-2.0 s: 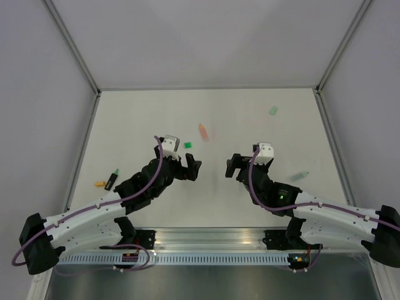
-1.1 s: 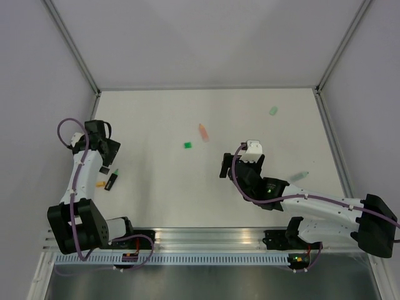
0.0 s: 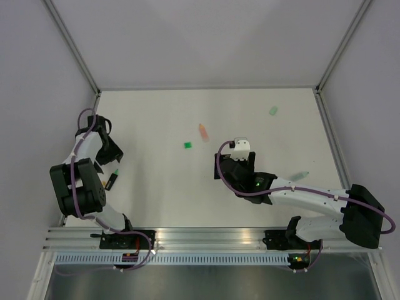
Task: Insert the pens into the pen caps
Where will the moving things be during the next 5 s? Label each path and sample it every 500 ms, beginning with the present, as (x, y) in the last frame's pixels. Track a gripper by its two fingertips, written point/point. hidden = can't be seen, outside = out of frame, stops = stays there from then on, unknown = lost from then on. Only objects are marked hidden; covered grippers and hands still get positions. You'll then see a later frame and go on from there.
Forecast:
orange pen cap: (99, 184) (99, 184) (99, 184) (99, 184) (100, 183) (113, 173) (148, 152) (170, 151) (177, 160) (163, 153) (161, 154)
robot's left gripper: (103, 172)/(117, 162) (95, 186)/(100, 173) (98, 189)/(101, 176) (98, 190)/(101, 179) (99, 185)/(100, 181) (102, 178)/(103, 175) (139, 141)/(141, 138) (182, 156)/(184, 155) (178, 157)/(180, 156) (159, 150)/(161, 149) (157, 152)/(160, 151)
robot's right gripper: (218, 165)/(240, 163) (217, 166)/(239, 164) (216, 166)/(238, 164) (215, 168)/(237, 166) (215, 169)/(236, 166) (215, 169)/(236, 166) (218, 165)/(239, 164) (242, 142)/(260, 145) (212, 130)/(226, 126) (202, 136)/(214, 130) (202, 140)/(211, 134)

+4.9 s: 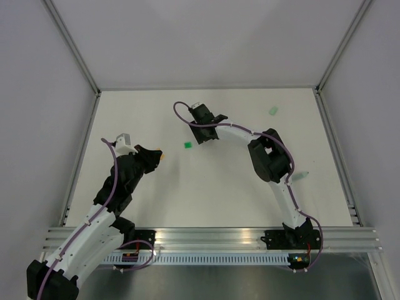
orange pen cap: (161, 154) (160, 155) (159, 156) (162, 158) (172, 147) (189, 138) (193, 136) (197, 137) (199, 138) (201, 140) (203, 142)
robot's left gripper: (158, 152)/(160, 151) (157, 153)/(159, 151) (157, 152)/(159, 151) (158, 155)/(161, 154) (170, 146)/(172, 145) (186, 135)/(188, 134) (192, 134)/(194, 133) (196, 135)/(198, 135) (196, 135)/(198, 134) (196, 135)/(198, 134) (201, 139)/(204, 138)
robot's right gripper: (202, 139)/(212, 134) (202, 139)/(209, 135) (203, 138)/(206, 137) (213, 157)/(217, 155) (207, 169)/(211, 168) (204, 164)/(207, 162) (205, 163)/(208, 161) stops

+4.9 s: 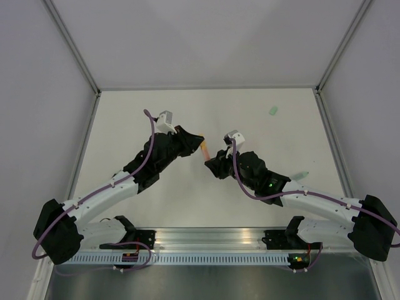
orange pen cap: (202, 142) (206, 146) (207, 141) (207, 142) (208, 142) (204, 148) (207, 171) (207, 176) (206, 179) (208, 179) (210, 179)
orange highlighter pen: (206, 152) (209, 156) (211, 151) (210, 151) (211, 152) (205, 160) (206, 183) (205, 187) (205, 189) (206, 190) (208, 190)
robot's left gripper: (201, 138)/(203, 137) (204, 143)/(207, 143) (206, 151)/(212, 150) (211, 153)/(215, 153) (214, 152)/(215, 152) (209, 158)/(210, 159) (210, 183)/(210, 185) (209, 187)/(209, 189) (208, 188)/(208, 190) (208, 189)/(208, 190) (211, 185)/(212, 187)
robot's right gripper: (206, 162)/(210, 160) (210, 164)/(213, 162) (211, 161)/(215, 159) (211, 161)/(215, 159) (210, 161)/(216, 158) (212, 162)/(224, 151) (207, 156)/(214, 143) (199, 166)/(204, 157) (198, 169)/(200, 166) (201, 172)/(202, 169) (204, 169)/(205, 166)

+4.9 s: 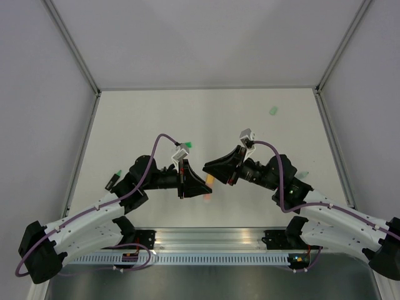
orange pen cap: (210, 179) (211, 177) (210, 176) (211, 172) (207, 164) (201, 158) (197, 156) (193, 154) (192, 154) (193, 155) (194, 160)
orange highlighter pen: (208, 190) (209, 189) (205, 187) (203, 182) (200, 175) (197, 171) (194, 169) (191, 167) (191, 167) (192, 167) (194, 172)
robot's left gripper: (211, 186)/(212, 187) (212, 184)/(213, 185) (210, 180)/(210, 181) (210, 176)/(210, 177) (205, 164)/(205, 166) (201, 164)/(201, 165) (195, 162)/(195, 163) (194, 160)/(194, 162) (193, 160)/(194, 162) (194, 158)/(195, 166) (190, 152)/(194, 165)
robot's right gripper: (203, 169)/(204, 166) (205, 167)/(207, 164) (205, 167)/(206, 165) (209, 165)/(210, 163) (198, 158)/(205, 151) (205, 174)/(212, 160) (195, 178)/(198, 168) (188, 177)/(189, 169) (184, 178)/(185, 173) (184, 176)/(184, 175) (189, 181)/(189, 180)

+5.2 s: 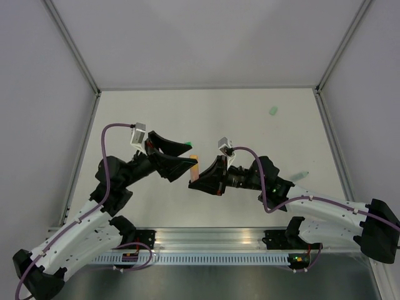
orange pen cap: (194, 163) (192, 167) (188, 164) (186, 162) (194, 145) (208, 152) hidden hidden (214, 160) stops
orange highlighter pen: (194, 174) (193, 178) (191, 175) (190, 172) (196, 156) (206, 154) hidden hidden (214, 170) stops
robot's left gripper: (192, 146)/(197, 159) (198, 158)/(198, 159) (191, 154)/(191, 156) (190, 151)/(190, 153) (192, 143)/(198, 156) (168, 153)/(186, 154) (153, 150)/(172, 147) stops
robot's right gripper: (189, 184)/(189, 183) (190, 188)/(190, 186) (187, 183)/(187, 182) (187, 180)/(187, 179) (195, 158)/(196, 156) (212, 176)/(213, 176) (212, 173)/(217, 173) (222, 159)/(234, 160) (296, 153)/(306, 162) (291, 167)/(299, 177) (289, 170)/(296, 179)

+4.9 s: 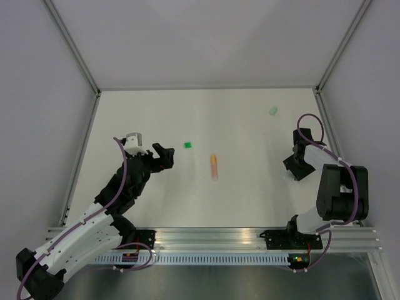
pale green highlighter pen: (299, 176) (280, 168) (260, 159) (242, 152) (230, 153) (218, 154) (210, 156) (212, 162) (209, 168) (205, 172) (205, 171)
robot's left gripper: (153, 152)/(172, 149) (159, 152)/(177, 150) (188, 160)/(201, 166) (202, 167)/(211, 174) (205, 166)/(212, 173) (205, 166)/(212, 173) (208, 169)/(209, 170) (211, 174)/(211, 175) (211, 183)/(211, 184) (211, 184)/(211, 185) (211, 180)/(211, 181)
robot's right gripper: (289, 170)/(296, 179) (291, 170)/(294, 173) (262, 168)/(265, 170) (236, 156)/(239, 157) (214, 165)/(217, 166) (213, 160)/(216, 161) (205, 162)/(208, 163) (205, 159)/(212, 158) (207, 165)/(207, 165) (197, 170)/(198, 169) (207, 159)/(221, 152)

